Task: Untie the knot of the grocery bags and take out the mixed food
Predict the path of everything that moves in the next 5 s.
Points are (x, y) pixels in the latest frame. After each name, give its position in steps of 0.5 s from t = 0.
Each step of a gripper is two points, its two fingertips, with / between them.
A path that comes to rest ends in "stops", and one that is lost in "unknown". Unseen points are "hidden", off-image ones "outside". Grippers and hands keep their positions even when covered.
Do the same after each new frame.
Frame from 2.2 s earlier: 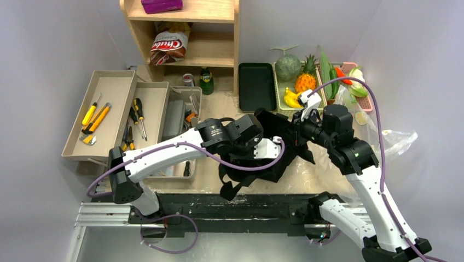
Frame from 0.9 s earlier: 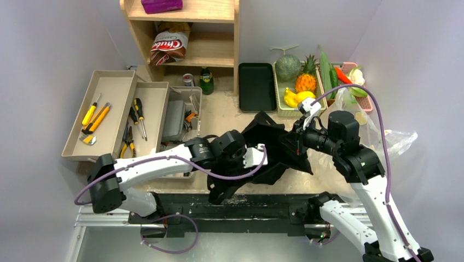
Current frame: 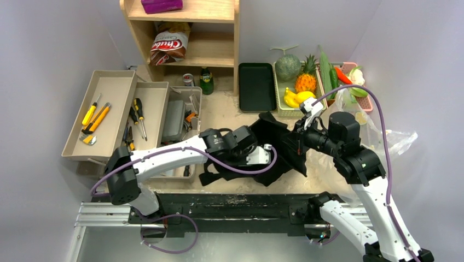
black fabric grocery bag: (261, 151) (264, 149) (265, 146) (267, 146) (273, 145) (286, 133) (292, 128) stops
green glass bottle: hidden hidden hidden (237, 117) (220, 96) hidden hidden hidden (223, 145) stops
robot's left gripper: (235, 155)/(235, 160) (237, 145)/(236, 151) (231, 136)/(229, 142) (214, 112)/(213, 119) (195, 93)/(196, 99) (193, 108)/(192, 114) (210, 131)/(207, 135) (218, 132)/(213, 135) (233, 119)/(215, 134) (213, 102)/(221, 124) (213, 116)/(226, 132)
robot's right gripper: (281, 137)/(281, 137) (281, 135)/(281, 135) (282, 134)/(282, 134) (285, 136)/(285, 136) (294, 136)/(294, 136) (316, 127)/(316, 127) (323, 122)/(323, 122) (323, 122)/(323, 122) (322, 122)/(322, 122) stops

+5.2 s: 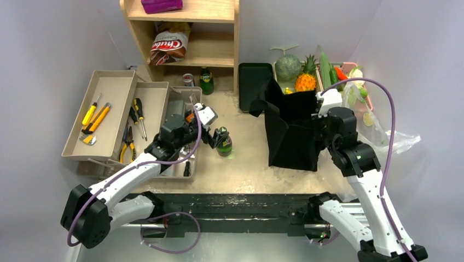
green glass bottle: (224, 143) (224, 143) (224, 141) (225, 136) (224, 114) (226, 96) (225, 90) (224, 85) stops
robot's left gripper: (217, 117)/(228, 132) (219, 124)/(227, 135) (226, 129)/(228, 132) (226, 123)/(229, 126) (224, 97)/(228, 100) (226, 80)/(230, 82) (224, 71)/(228, 73) (223, 69)/(227, 70) (224, 68)/(228, 69) (223, 67)/(228, 69) (220, 67)/(229, 70)

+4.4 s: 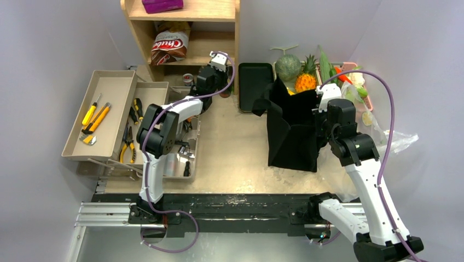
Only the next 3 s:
black fabric grocery bag: (291, 127) (291, 127) (291, 127) (290, 128) (288, 129) (283, 132) (278, 135)
clear plastic bag: (365, 141) (365, 141) (365, 141) (365, 142) (364, 144) (359, 147) (355, 149)
robot's left gripper: (223, 68)/(228, 70) (221, 67)/(229, 70) (219, 68)/(229, 72) (218, 79)/(229, 84) (215, 102)/(232, 113) (196, 111)/(213, 125) (188, 109)/(206, 122)
robot's right gripper: (320, 120)/(320, 120) (321, 120)/(321, 120) (321, 120)/(321, 120) (319, 121)/(319, 121) (306, 126)/(306, 126) (286, 130)/(295, 126) (295, 111)/(318, 104)

